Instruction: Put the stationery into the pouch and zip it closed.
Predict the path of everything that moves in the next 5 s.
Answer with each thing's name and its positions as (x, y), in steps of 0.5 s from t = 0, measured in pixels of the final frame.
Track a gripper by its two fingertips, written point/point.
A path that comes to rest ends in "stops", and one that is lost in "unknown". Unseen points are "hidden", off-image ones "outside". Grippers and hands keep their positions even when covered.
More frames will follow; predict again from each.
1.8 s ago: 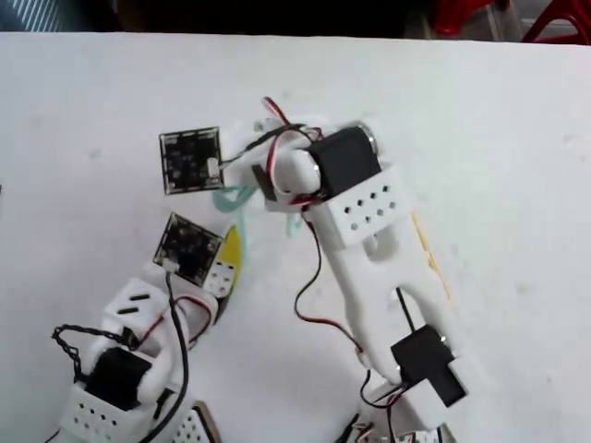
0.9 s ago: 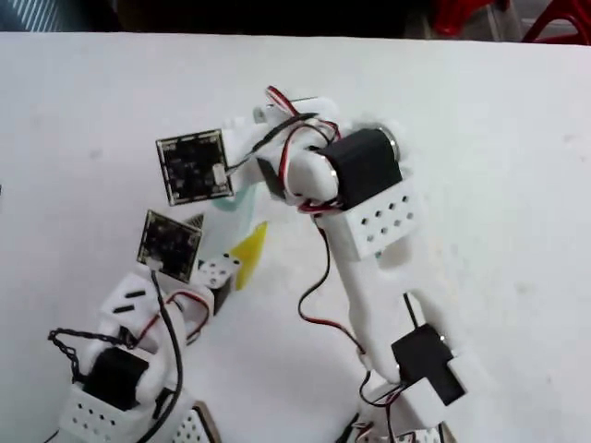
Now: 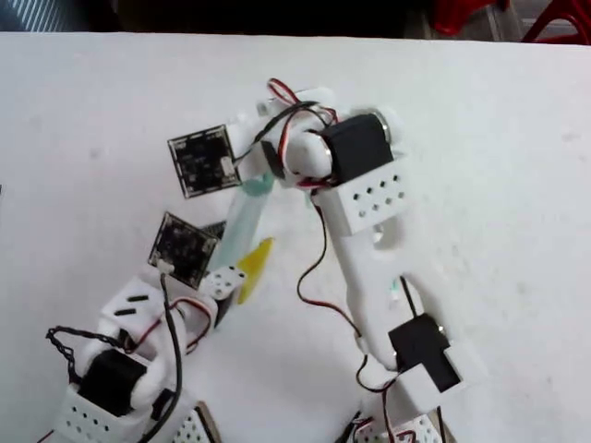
teal mesh zipper pouch: (249, 211) (248, 202) (233, 165) (230, 126) (266, 151) (267, 183) (268, 211) (266, 218) (257, 211) (248, 205) (236, 196)
left gripper: (226, 221)/(274, 237) (223, 223)/(268, 238) (219, 229)/(264, 246) (208, 228)/(255, 246) (184, 210)/(232, 230) (179, 207)/(227, 237) (204, 216)/(250, 252) (221, 224)/(257, 258) (223, 227)/(249, 255) (217, 226)/(247, 253) (204, 214)/(235, 224)
right gripper: (281, 161)/(279, 151) (276, 155)/(275, 146) (278, 147)/(278, 138) (288, 139)/(288, 130) (301, 146)/(300, 137) (296, 173)/(293, 164) (288, 206)/(283, 198) (283, 207)/(278, 199) (274, 188)/(269, 179) (272, 172)/(271, 125) (317, 126)/(341, 68)

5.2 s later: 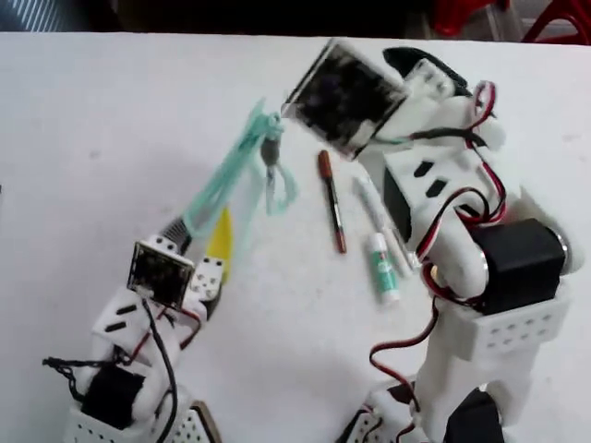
teal mesh zipper pouch: (231, 192) (231, 189) (224, 187) (220, 186) (223, 186) (227, 186) (230, 189) (234, 191) (230, 187) stops
left gripper: (199, 207)/(226, 205) (203, 192)/(231, 194) (197, 183)/(222, 187) (191, 182)/(216, 185) (196, 183)/(222, 185) (197, 184)/(233, 187) (196, 187)/(247, 195) (198, 191)/(255, 202) (194, 189)/(246, 200) stops
right gripper: (346, 99)/(384, 51) (348, 129)/(390, 105) (350, 156)/(392, 142) (356, 174)/(396, 163) (356, 183)/(394, 172) (354, 191)/(391, 179) (345, 197)/(382, 185) (322, 193)/(359, 180) (310, 181)/(344, 170) (317, 182)/(345, 174) (321, 182)/(343, 176)

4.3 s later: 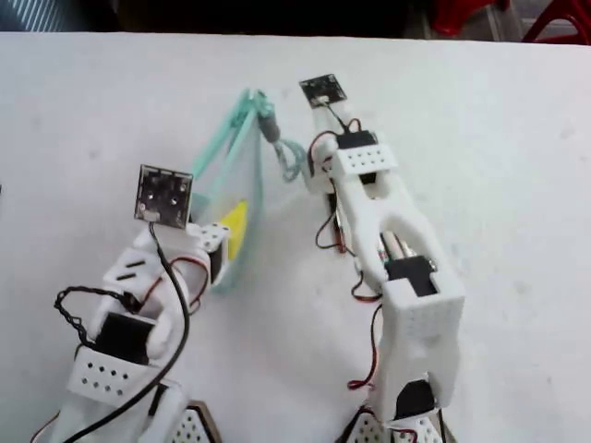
red-capped pen: (332, 201) (334, 201) (335, 201) (336, 200) (336, 200) (336, 208) (335, 203) (334, 195) (335, 188) (343, 185) (364, 182)
right gripper: (315, 182)/(346, 173) (319, 182)/(344, 175) (324, 182)/(341, 177) (328, 183)/(339, 180) (328, 183)/(338, 180) (326, 188)/(336, 185) (324, 185)/(335, 182) (322, 180)/(334, 176) (323, 176)/(335, 172) (333, 176)/(346, 171) (354, 174)/(370, 168)

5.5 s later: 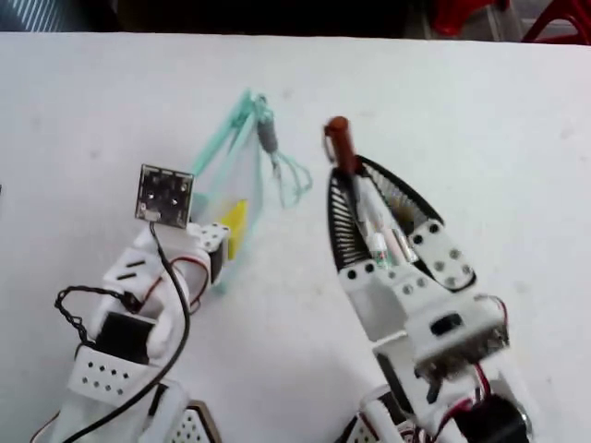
teal mesh zipper pouch: (230, 187) (228, 187) (242, 191) (253, 193) (253, 193) (245, 191) (245, 191) (246, 191) (247, 191) (238, 189) (220, 186)
red-capped pen: (351, 172) (364, 132) (300, 84) (234, 66) (204, 90) (213, 119) hidden hidden hidden hidden hidden
left gripper: (194, 189)/(246, 198) (193, 189)/(246, 198) (207, 192)/(259, 205) (218, 195)/(269, 211) (218, 195)/(268, 211) (208, 192)/(260, 209) (208, 192)/(260, 209) (208, 192)/(260, 209) (208, 192)/(260, 209) (196, 189)/(248, 201) (183, 187)/(239, 197)
right gripper: (337, 167)/(356, 155) (352, 126)/(370, 118) (287, 81)/(306, 71) (220, 65)/(239, 52) (187, 87)/(204, 74) (199, 113)/(216, 101) (214, 126)/(244, 106) (230, 140)/(271, 112) (246, 154)/(299, 117) (365, 109)/(420, 96) (382, 174)/(424, 163)

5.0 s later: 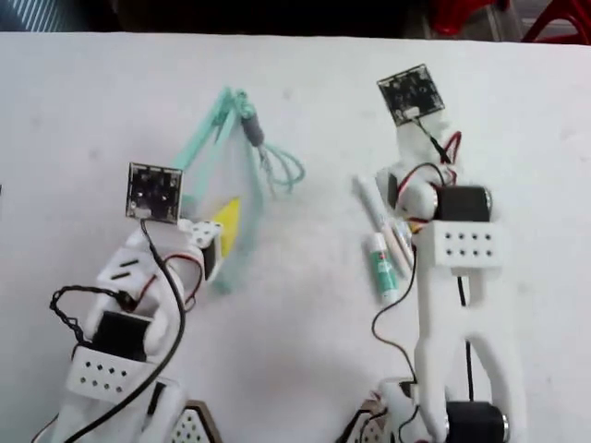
pale lavender pen: (383, 225) (383, 225) (383, 225) (383, 225) (381, 225) hidden hidden (396, 214) (424, 219) (383, 225) (405, 224)
right gripper: (382, 174)/(424, 163) (363, 183)/(398, 169) (353, 197)/(384, 184) (358, 198)/(383, 187) (364, 202)/(375, 197) (363, 204)/(374, 198) (362, 205)/(373, 199) (382, 192)/(395, 189) (428, 187)/(445, 190) (374, 200)/(390, 198) (403, 196)/(421, 198)

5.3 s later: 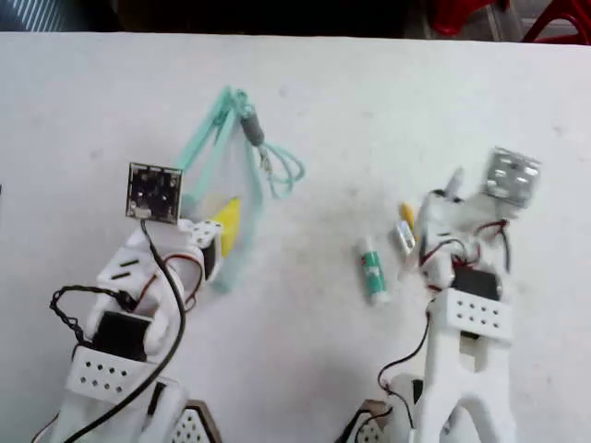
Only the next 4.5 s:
teal mesh zipper pouch: (220, 186) (220, 186) (220, 186) (220, 186) (222, 187) (226, 188) (230, 189) (235, 190) stops
pale lavender pen: (430, 222) hidden hidden (367, 164) (335, 121) (276, 106) (222, 92) (212, 55) (201, 42) (205, 97)
left gripper: (183, 187)/(239, 197) (183, 187)/(239, 197) (183, 187)/(239, 197) (183, 187)/(240, 197) (185, 188)/(242, 197) (189, 189)/(245, 199) (194, 190)/(248, 201) (199, 191)/(253, 204) stops
right gripper: (437, 191)/(456, 197) (388, 187)/(405, 188) (357, 172)/(377, 164) (349, 140)/(374, 131) (320, 107)/(348, 99) (257, 97)/(286, 85) (202, 85)/(229, 69) (194, 45)/(216, 33) (182, 29)/(204, 19) (184, 81)/(206, 70)

